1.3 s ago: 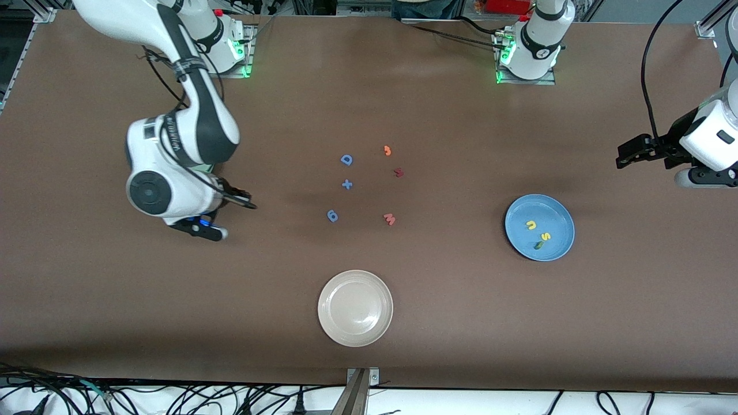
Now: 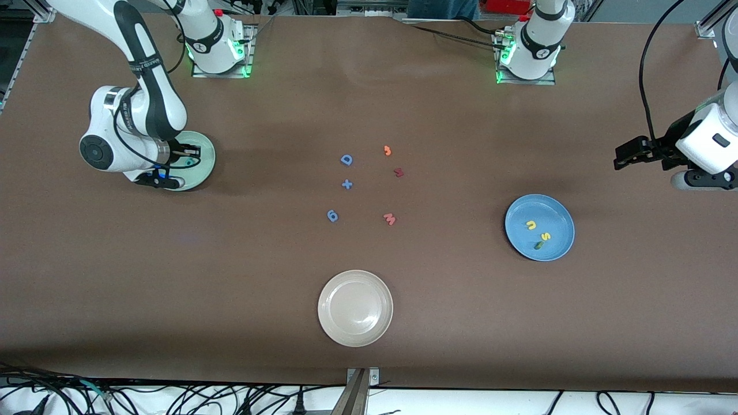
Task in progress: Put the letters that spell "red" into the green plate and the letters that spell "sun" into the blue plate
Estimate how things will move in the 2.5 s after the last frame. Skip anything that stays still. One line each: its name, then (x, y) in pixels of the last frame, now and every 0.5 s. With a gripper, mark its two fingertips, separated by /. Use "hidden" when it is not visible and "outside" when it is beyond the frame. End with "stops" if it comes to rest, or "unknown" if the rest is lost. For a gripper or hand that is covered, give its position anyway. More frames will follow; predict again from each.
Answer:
robot's right gripper: (189, 148)/(198, 149) (181, 148)/(189, 149) (173, 147)/(195, 149) (156, 154)/(183, 155) (121, 158)/(154, 158) (81, 158)/(120, 156)

